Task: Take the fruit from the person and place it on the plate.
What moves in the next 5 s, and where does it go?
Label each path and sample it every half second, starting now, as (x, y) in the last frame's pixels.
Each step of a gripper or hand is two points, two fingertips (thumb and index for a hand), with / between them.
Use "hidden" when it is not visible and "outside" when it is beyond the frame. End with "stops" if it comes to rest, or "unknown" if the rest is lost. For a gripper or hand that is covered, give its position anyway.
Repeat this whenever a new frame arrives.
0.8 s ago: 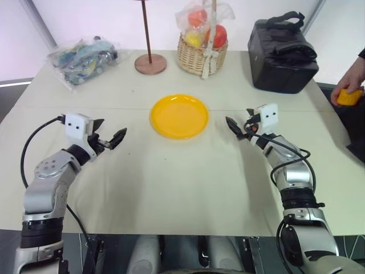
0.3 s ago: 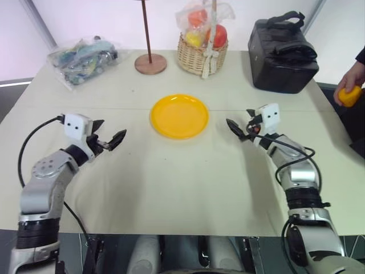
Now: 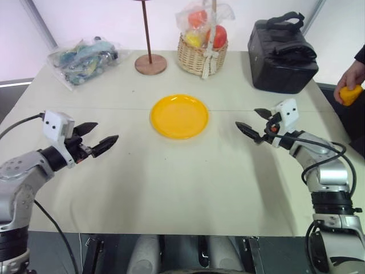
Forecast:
yellow-orange fruit: (351, 95) (343, 90) (263, 72) (165, 75) (136, 88) (134, 84) (137, 88) (141, 92) (155, 95) (169, 105) (172, 111)
left gripper: (98, 123)/(119, 135) (101, 123)/(121, 135) (102, 123)/(122, 135) (101, 118)/(122, 131) (100, 115)/(121, 127) (107, 82)/(129, 96) (118, 82)/(140, 95) (129, 85)/(151, 95) (148, 89)/(167, 97) (162, 90)/(180, 99) (158, 86)/(176, 96)
right gripper: (254, 109)/(235, 122) (251, 113)/(233, 125) (248, 115)/(231, 127) (245, 115)/(228, 127) (233, 113)/(220, 129) (219, 111)/(207, 129) (218, 110)/(205, 128) (218, 109)/(205, 127) (215, 112)/(201, 131) (213, 115)/(199, 134) (214, 115)/(199, 133)
person's hand: (350, 89)/(342, 103) (347, 83)/(332, 96) (265, 63)/(257, 69) (162, 65)/(166, 65) (132, 81)/(139, 79) (130, 75)/(137, 75) (165, 78)/(171, 81) (202, 82)/(207, 88) (285, 100)/(283, 101) (343, 115)/(334, 111) (343, 115)/(334, 110)

